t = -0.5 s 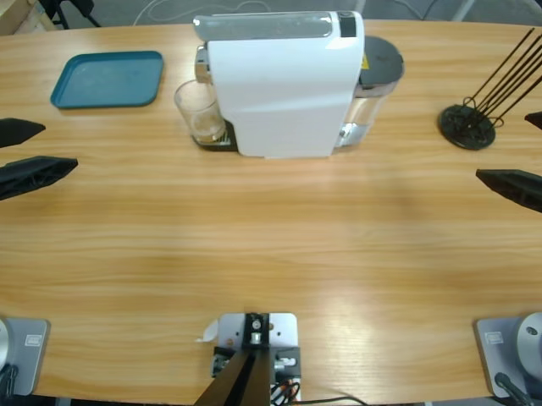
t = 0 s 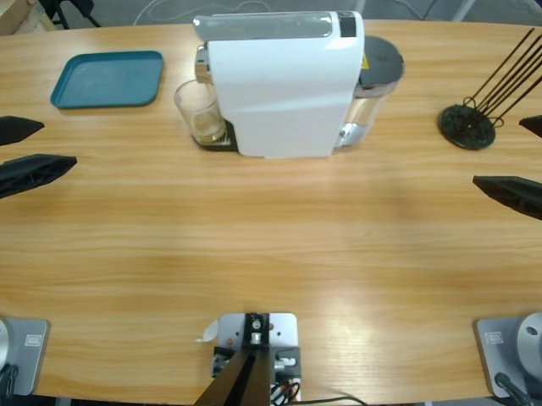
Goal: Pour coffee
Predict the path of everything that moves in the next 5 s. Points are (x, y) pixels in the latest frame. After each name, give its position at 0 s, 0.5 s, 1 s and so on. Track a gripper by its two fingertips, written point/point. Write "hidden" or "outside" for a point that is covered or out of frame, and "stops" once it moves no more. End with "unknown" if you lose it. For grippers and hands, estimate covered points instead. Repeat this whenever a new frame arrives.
robot's left gripper: (3, 114)/(25, 150) (5, 116)/(25, 153) (8, 118)/(25, 156) (6, 116)/(27, 164) (20, 118)/(44, 173) (45, 90)/(53, 142) (77, 53)/(90, 99) (133, 67)/(141, 110) (170, 66)/(177, 107) (183, 67)/(190, 109) (190, 89)/(191, 91)
robot's right gripper: (488, 175)/(532, 120) (485, 175)/(529, 123) (484, 176)/(528, 125) (482, 180)/(525, 129) (480, 182)/(522, 130) (479, 181)/(521, 129) (476, 182)/(518, 131) (464, 187)/(505, 136) stops

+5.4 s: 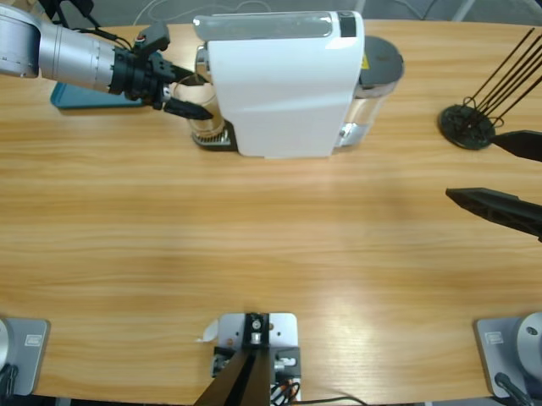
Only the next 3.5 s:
clear glass cup: (199, 107) (169, 100) (90, 58) (78, 54) (89, 61) stops
robot's left gripper: (192, 88)/(192, 88) (166, 87)/(166, 87) (65, 41)/(65, 41) (63, 40)/(63, 40) (61, 43)/(94, 50) (62, 44)/(96, 50) outside/(19, 10) outside
robot's right gripper: (461, 188)/(502, 138) (461, 188)/(502, 138) (461, 188)/(502, 138) (454, 190)/(495, 141) (452, 191)/(493, 142) (452, 191)/(493, 142) (453, 198)/(493, 149) (462, 195)/(506, 147)

